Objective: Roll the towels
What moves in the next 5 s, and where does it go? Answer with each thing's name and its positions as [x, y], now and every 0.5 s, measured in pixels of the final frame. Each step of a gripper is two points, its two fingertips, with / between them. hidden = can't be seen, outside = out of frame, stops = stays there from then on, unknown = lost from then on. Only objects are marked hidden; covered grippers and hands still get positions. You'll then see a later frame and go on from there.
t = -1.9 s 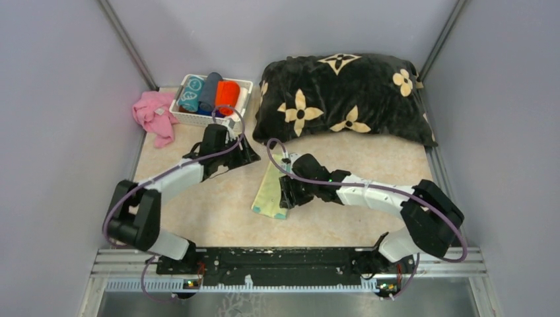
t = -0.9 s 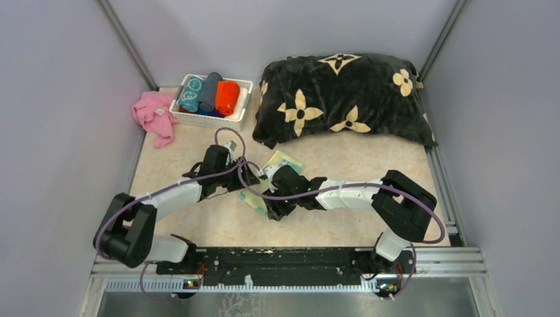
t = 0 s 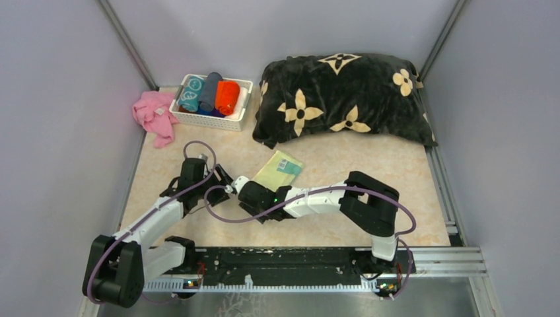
robot's left gripper: [229, 196]/[241, 186] [231, 201]/[241, 191] [240, 202]/[244, 197] [235, 201]/[242, 194] [232, 204]/[240, 197] [241, 205]/[247, 200] [247, 200]/[251, 195] [247, 199]/[251, 195] [247, 199]/[251, 194] [245, 199]/[251, 193] [234, 203]/[242, 195]
robot's right gripper: [258, 214]/[263, 207] [259, 210]/[259, 210] [255, 211]/[255, 211] [257, 209]/[258, 209] [262, 210]/[262, 210] [262, 210]/[263, 210] [260, 198]/[265, 195] [256, 211]/[260, 206] [260, 211]/[265, 204] [258, 210]/[260, 206] [254, 215]/[254, 214]

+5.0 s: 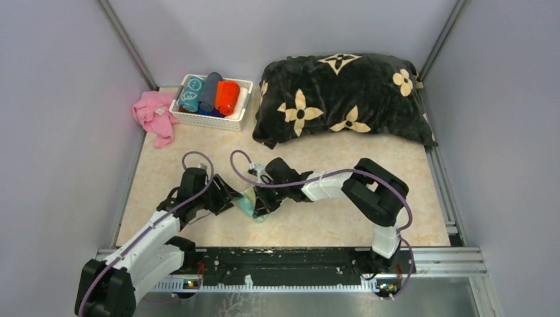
yellow and mint towel: [268, 191] [269, 192] [270, 192] [271, 194] [271, 195] [271, 195] [269, 195] [271, 196] [273, 198] stops
robot's left gripper: [234, 204]/[242, 195] [239, 209]/[246, 201] [247, 201]/[250, 197] [251, 199]/[251, 198] [249, 200]/[250, 199] [247, 199]/[248, 198] [236, 202]/[246, 193] [240, 205]/[249, 197] [248, 208]/[254, 202] [253, 205]/[258, 201] [252, 204]/[258, 201]
robot's right gripper: [254, 215]/[255, 215] [260, 214]/[260, 214] [262, 215]/[262, 215] [262, 211]/[267, 209] [255, 215]/[261, 208] [260, 218]/[262, 215] [260, 213]/[260, 213] [260, 214]/[260, 214] [264, 218]/[265, 218] [264, 217]/[271, 216] [260, 213]/[271, 206]

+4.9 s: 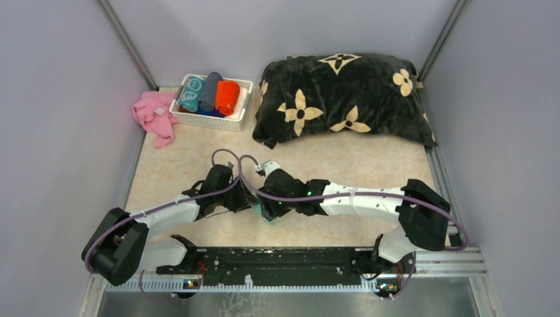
robot's right gripper: [263, 213]/[274, 206] [264, 220]/[272, 211] [269, 217]/[270, 216] [271, 223]/[272, 223] [270, 224]/[271, 224] [272, 222]/[278, 222] [258, 222]/[269, 213] [268, 227]/[276, 219] [261, 218]/[267, 210] [264, 215]/[271, 203] [265, 216]/[269, 209]

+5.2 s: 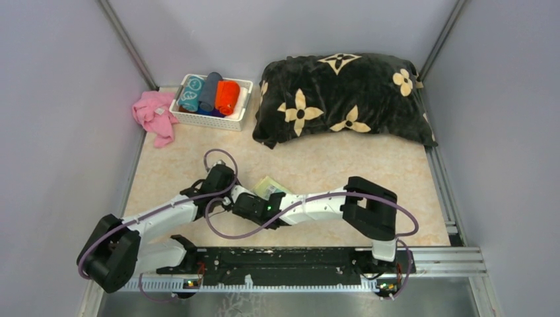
yellow and mint towel: [267, 198] [267, 199] [271, 201] [274, 201] [275, 201] [273, 201] [271, 205] [270, 210] [270, 213] [271, 213] [270, 205]
robot's left gripper: [242, 202]/[250, 197] [238, 202]/[250, 195] [248, 205]/[258, 198] [255, 202]/[263, 197] [256, 201]/[264, 196] [256, 201]/[265, 196] [252, 198]/[264, 191] [253, 210]/[262, 202] [259, 216]/[267, 207] [266, 218]/[273, 211] [266, 208]/[271, 204]
robot's right gripper: [266, 215]/[267, 214] [268, 213]/[269, 212] [272, 215]/[272, 215] [275, 209]/[281, 208] [268, 210]/[278, 200] [271, 215]/[279, 206] [276, 212]/[277, 211] [272, 219]/[273, 219] [273, 221]/[274, 221] [273, 220]/[273, 220] [276, 212]/[280, 213]

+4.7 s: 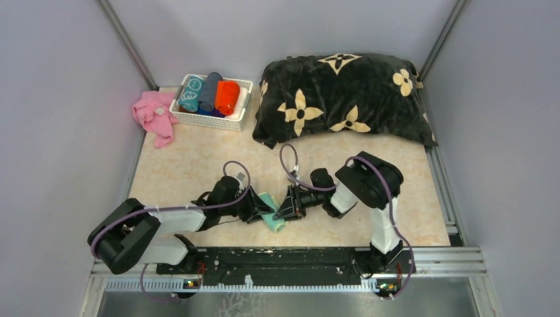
yellow and mint towel: [272, 212] [269, 202] [266, 199] [248, 177] [229, 118] [218, 93] [215, 97] [216, 93] stops
robot's left gripper: [268, 214]/[273, 210] [265, 203]/[270, 200] [264, 203]/[269, 201] [244, 183]/[249, 181] [226, 119]/[231, 119] [215, 91]/[219, 91] [211, 97]/[218, 98] [209, 92]/[223, 94] [202, 87]/[220, 88] [193, 85]/[214, 84] [181, 124]/[205, 124]
robot's right gripper: [273, 218]/[275, 219] [275, 206]/[282, 205] [271, 198]/[275, 197] [280, 186]/[285, 184] [289, 187]/[300, 180] [293, 186]/[304, 179] [294, 192]/[305, 185] [294, 193]/[305, 186] [295, 191]/[306, 185] [305, 174]/[323, 167] [341, 158]/[368, 157]

